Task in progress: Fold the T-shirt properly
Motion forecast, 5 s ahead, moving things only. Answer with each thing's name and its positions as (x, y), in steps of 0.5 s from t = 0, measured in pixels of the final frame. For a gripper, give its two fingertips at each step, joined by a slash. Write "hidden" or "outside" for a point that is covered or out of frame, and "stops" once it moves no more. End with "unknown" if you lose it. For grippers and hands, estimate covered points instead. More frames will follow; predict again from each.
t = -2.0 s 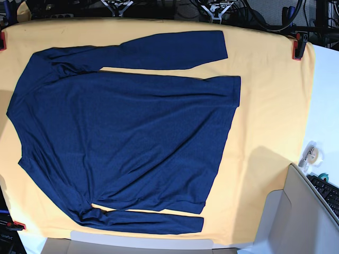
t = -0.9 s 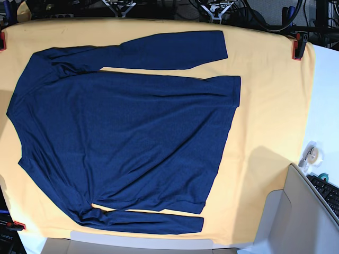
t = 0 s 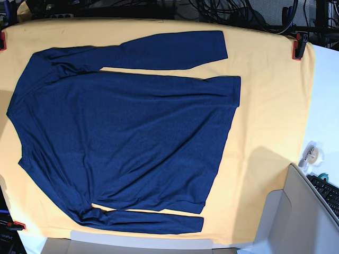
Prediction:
robot's left gripper: outside outside outside outside (238, 17)/(233, 16) (241, 27)/(231, 25) (244, 28)/(233, 25) (243, 28)/(233, 25) (245, 28)/(232, 25) (244, 28)/(232, 25) (223, 32)/(209, 29)
robot's right gripper: outside outside outside outside (78, 9)/(77, 9) (62, 22)/(57, 19) (54, 37)/(53, 33) (45, 52)/(45, 48) (48, 53)/(48, 47) (52, 65)/(52, 60) (54, 59)/(54, 59)

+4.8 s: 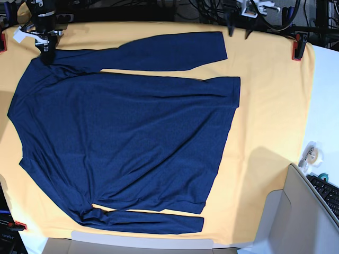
navy long-sleeved T-shirt: (120, 132) (120, 132) (120, 132) (120, 132) (120, 132) (120, 132) (121, 133) (119, 138) (119, 144) stops
robot's left gripper: (242, 29)/(229, 26) (211, 40)/(200, 38) (237, 45)/(231, 48) (226, 36)/(219, 38) (210, 35)/(204, 37) (212, 37)/(211, 37) (209, 45)/(208, 45) (208, 69)/(208, 69) (216, 99)/(215, 99) (222, 111)/(221, 111) (225, 103)/(218, 103)
robot's right gripper: (54, 60)/(54, 59) (54, 60)/(54, 60) (53, 60)/(53, 60) (54, 59)/(54, 59) (55, 60)/(55, 60) (57, 59)/(57, 58) (49, 57)/(49, 57) (41, 77)/(41, 77) (40, 100)/(40, 100) (46, 103)/(45, 103) (54, 103)/(48, 95)

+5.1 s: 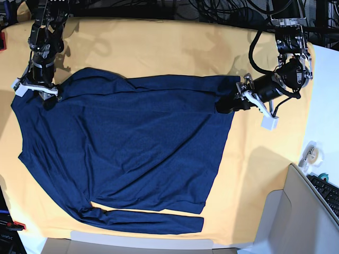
robot's left gripper: (225, 104)/(218, 104) (226, 99)/(219, 99) (234, 94)/(227, 94) (233, 94)/(226, 94) (233, 94)/(226, 93) (235, 90)/(228, 90) (248, 73)/(242, 76) (244, 82)/(240, 87) (231, 82)/(226, 86) (227, 81)/(226, 82) (226, 103)/(225, 103)
robot's right gripper: (53, 106)/(46, 96) (42, 96)/(36, 85) (41, 82)/(38, 70) (42, 87)/(43, 75) (40, 99)/(41, 87) (41, 95)/(41, 94) (43, 95)/(43, 95) (43, 95)/(43, 94) (43, 95)/(43, 95) (43, 94)/(43, 93) (38, 105)/(39, 104)

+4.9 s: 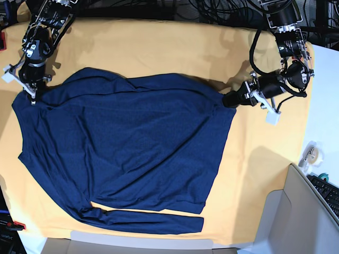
navy long-sleeved T-shirt: (118, 146) (116, 148) (118, 156) (119, 161) stops
robot's left gripper: (226, 98)/(225, 99) (227, 110)/(226, 110) (229, 136)/(228, 137) (244, 146)/(244, 147) (245, 158)/(245, 158) (244, 145)/(243, 145) (244, 142)/(243, 142) (242, 132)/(241, 133) (242, 130)/(241, 130) (242, 127)/(240, 129) (236, 111)/(232, 117)
robot's right gripper: (39, 101)/(39, 100) (39, 111)/(39, 110) (34, 134)/(34, 133) (30, 129)/(30, 128) (36, 131)/(36, 130) (47, 139)/(46, 127) (37, 146)/(36, 127) (34, 124)/(39, 106) (34, 133)/(39, 115) (38, 135)/(41, 121) (42, 130)/(42, 129)

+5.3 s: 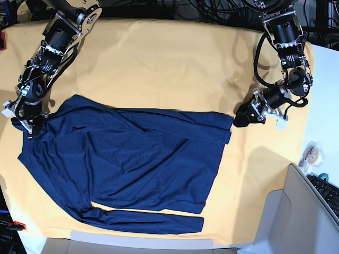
robot's left gripper: (237, 115)/(234, 121) (238, 120)/(235, 129) (231, 122)/(227, 131) (232, 111)/(227, 120) (224, 119)/(219, 129) (225, 120)/(220, 130) (218, 127)/(212, 136) (218, 123)/(212, 132) (233, 120)/(227, 128) (226, 119)/(218, 128) (224, 128)/(215, 137)

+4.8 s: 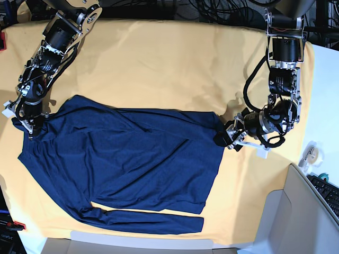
navy long-sleeved T-shirt: (119, 162) (119, 162) (119, 162) (119, 162) (119, 162) (122, 156) (126, 147) (129, 134) (130, 127) (133, 113) (132, 106)
robot's left gripper: (224, 129)/(215, 138) (228, 119)/(219, 127) (224, 118)/(214, 127) (223, 121)/(215, 128) (221, 123)/(221, 124) (231, 115)/(231, 115) (239, 101)/(238, 102) (246, 89)/(246, 90) (245, 74)/(245, 74) (256, 63)/(256, 63) (258, 56)/(257, 57)
robot's right gripper: (43, 130)/(43, 129) (43, 130)/(43, 129) (43, 130)/(43, 129) (44, 131)/(44, 129) (45, 130)/(45, 128) (44, 118)/(44, 117) (41, 104)/(41, 102) (41, 89)/(41, 88) (44, 79)/(44, 78) (43, 64)/(42, 63) (41, 54)/(41, 52)

